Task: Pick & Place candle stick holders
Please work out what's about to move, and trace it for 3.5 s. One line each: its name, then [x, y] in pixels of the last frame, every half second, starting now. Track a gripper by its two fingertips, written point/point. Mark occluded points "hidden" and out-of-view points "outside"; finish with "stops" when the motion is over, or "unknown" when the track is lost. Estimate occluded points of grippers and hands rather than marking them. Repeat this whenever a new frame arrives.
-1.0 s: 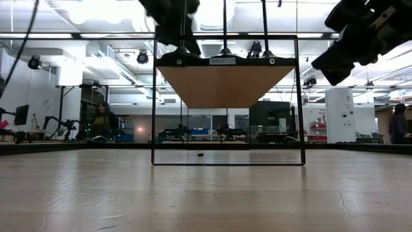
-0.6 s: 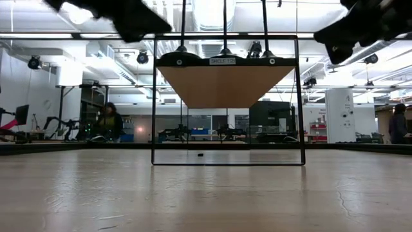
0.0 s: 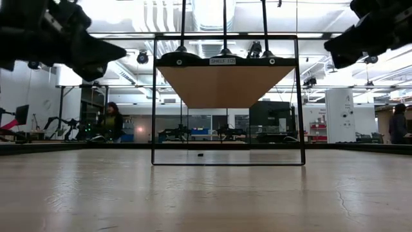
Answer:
robot's left gripper: [122, 48]/[122, 48] [111, 43]/[111, 43] [108, 51]/[108, 51] [108, 56]/[108, 56] stops
robot's right gripper: [325, 47]/[325, 47] [333, 42]/[333, 42] [335, 67]/[335, 67] [335, 79]/[335, 79] stops

